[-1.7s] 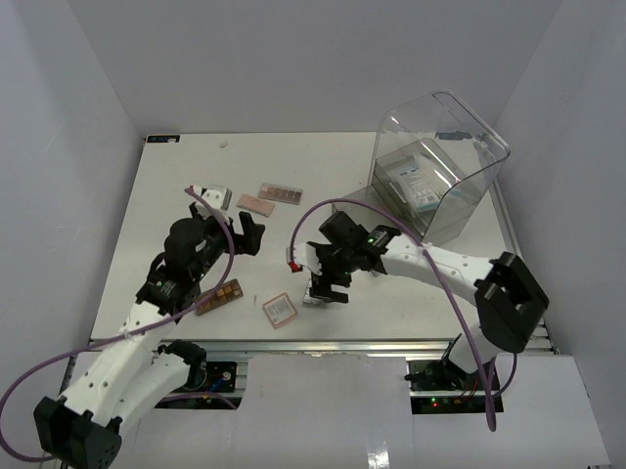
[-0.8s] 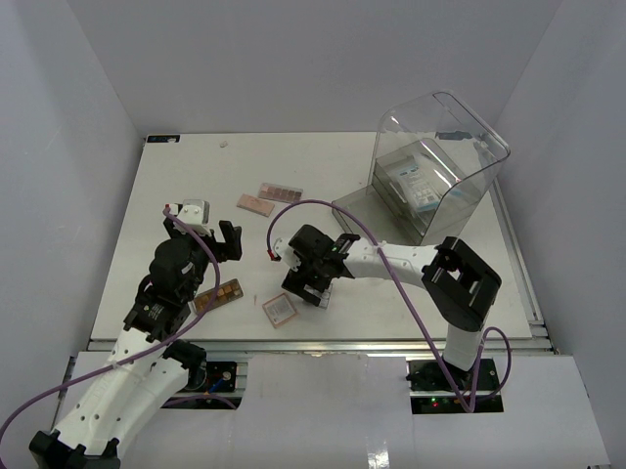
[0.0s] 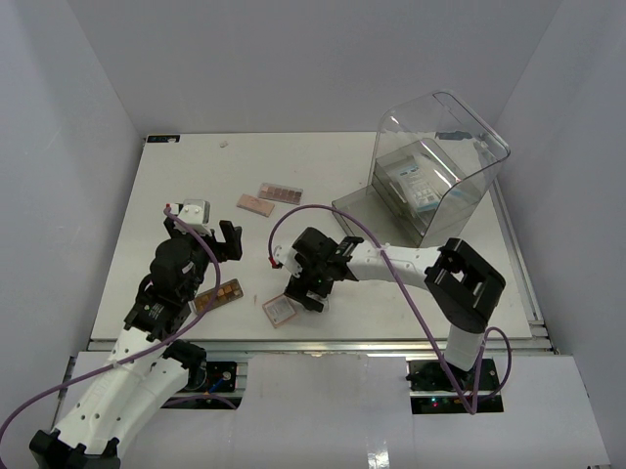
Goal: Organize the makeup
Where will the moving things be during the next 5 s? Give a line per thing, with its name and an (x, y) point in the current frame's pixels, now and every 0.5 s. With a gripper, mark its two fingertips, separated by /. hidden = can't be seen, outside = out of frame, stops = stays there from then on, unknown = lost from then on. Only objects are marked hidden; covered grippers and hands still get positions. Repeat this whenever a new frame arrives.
small palette with round white pans: (316, 298) hidden hidden hidden hidden hidden hidden (359, 223) stops
robot's left gripper: (204, 223)/(239, 226) (205, 224)/(239, 227) (205, 224)/(240, 227) (205, 224)/(240, 227) (205, 224)/(240, 227) (210, 227)/(244, 230) (230, 238)/(260, 239) (247, 279)/(273, 269) (259, 312)/(288, 299) (266, 316)/(295, 302) (272, 312)/(296, 301)
robot's right gripper: (307, 308)/(316, 281) (312, 315)/(315, 286) (315, 313)/(318, 284) (314, 311)/(317, 284) (319, 293)/(322, 267) (356, 223)/(375, 204) (355, 221)/(375, 205) (351, 216)/(374, 198) (361, 245)/(375, 219) (366, 253)/(376, 227) (369, 253)/(379, 228)

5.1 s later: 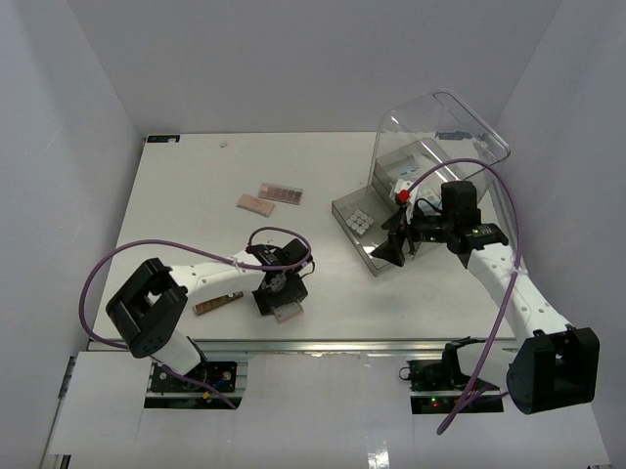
square pink compact with white label: (287, 309) (361, 231) (377, 228) (385, 243) (387, 248) stops
robot's left gripper: (274, 311)/(298, 300) (348, 229)/(374, 222) (369, 227)/(393, 220) (373, 241)/(400, 232) (347, 221)/(375, 214) (221, 268)/(241, 244) (212, 305)/(222, 275) (216, 304)/(222, 273) (216, 306)/(222, 274) (220, 308)/(226, 278) (216, 295)/(220, 277)
robot's right gripper: (371, 252)/(381, 226) (390, 245)/(406, 215) (399, 243)/(418, 213) (399, 243)/(417, 213) (398, 244)/(416, 215) stops

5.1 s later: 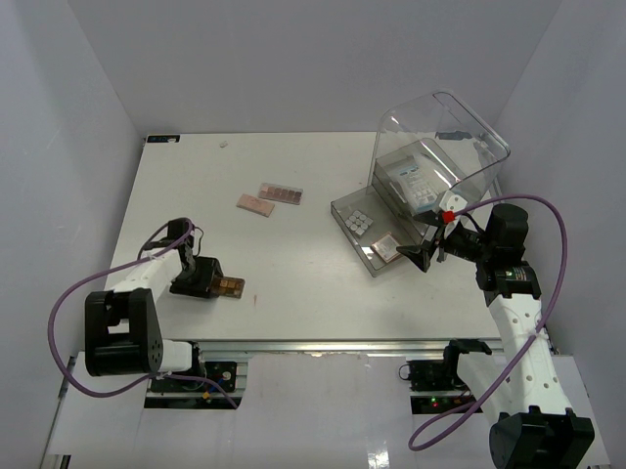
long brown eyeshadow palette: (219, 285) (258, 247) (340, 200) (361, 206) (374, 213) (382, 220) stops
robot's left gripper: (215, 294)/(219, 276) (246, 257)/(255, 241) (331, 204)/(344, 195) (357, 207)/(370, 198) (369, 219)/(382, 208) (365, 225)/(386, 207) (321, 197)/(344, 183) (250, 210)/(265, 187) (234, 206)/(253, 186) (232, 208)/(249, 191) (242, 209)/(256, 195)

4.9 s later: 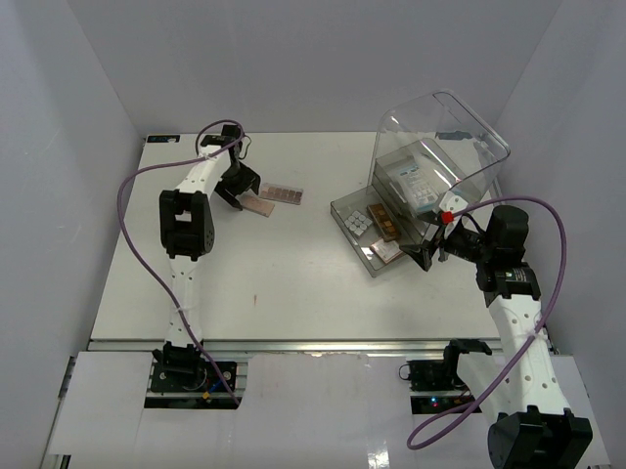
rectangular pink makeup case: (255, 205) (256, 216) (286, 224) (349, 222) (373, 223) (371, 228) stops
robot's left gripper: (241, 209)/(256, 194) (243, 209)/(255, 199) (257, 234)/(270, 224) (345, 214)/(360, 207) (360, 220)/(375, 213) (355, 212)/(381, 201) (258, 168)/(278, 152) (270, 200)/(284, 184) (268, 201)/(283, 182) (267, 202)/(281, 183) (266, 201)/(277, 186)

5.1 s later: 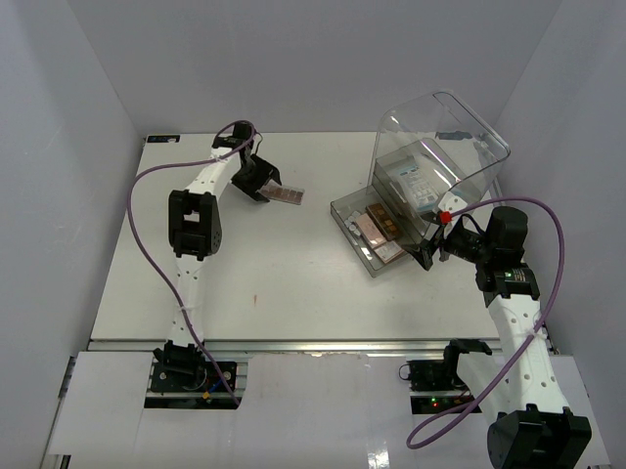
clear palette with mauve shades: (282, 193) (282, 193) (282, 193) (282, 194) (282, 194) (272, 222) (265, 249) (263, 256) stops
robot's left gripper: (266, 201)/(278, 185) (257, 185)/(277, 177) (261, 166)/(280, 166) (279, 168)/(297, 172) (280, 178)/(297, 182) (268, 219)/(286, 222) (257, 236)/(279, 239) (192, 220)/(226, 217) (163, 221)/(199, 212) (167, 220)/(203, 213) (169, 219)/(205, 213)
robot's right gripper: (402, 244)/(421, 216) (402, 244)/(421, 216) (402, 244)/(421, 216) (401, 244)/(421, 216) (401, 244)/(421, 216) (401, 244)/(421, 216) (385, 268)/(394, 235) (298, 276)/(301, 246) (248, 264)/(258, 239) (253, 267)/(261, 242) (258, 268)/(263, 249)

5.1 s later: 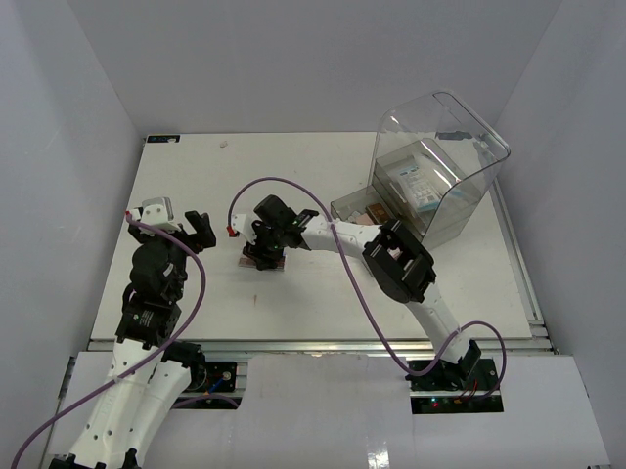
clear palette with mauve shades: (262, 261) (302, 249) (368, 234) (382, 234) (383, 234) (392, 231) hidden hidden hidden hidden hidden
clear plastic drawer: (375, 229) (375, 229) (375, 229) (375, 229) (376, 228) (390, 224) (405, 215) (418, 207) (424, 203) stops
clear domed makeup organizer: (437, 168) (437, 168) (437, 168) (438, 168) (438, 168) (440, 167) (445, 165) (450, 163) stops
robot's left gripper: (169, 219)/(205, 213) (171, 219)/(207, 213) (184, 219)/(219, 216) (187, 219)/(222, 217) (188, 219)/(223, 217) (188, 219)/(223, 217) (188, 219)/(223, 217) (188, 219)/(223, 217) (189, 219)/(223, 217) (195, 219)/(229, 219) (217, 220)/(248, 226)
robot's right gripper: (260, 266)/(263, 251) (297, 256)/(302, 239) (368, 231)/(383, 218) (361, 235)/(381, 214) (328, 260)/(330, 252) (343, 251)/(354, 237) (362, 239)/(382, 220) (374, 229)/(397, 213) (370, 237)/(391, 218) (378, 227)/(402, 204) (403, 247)/(433, 229)

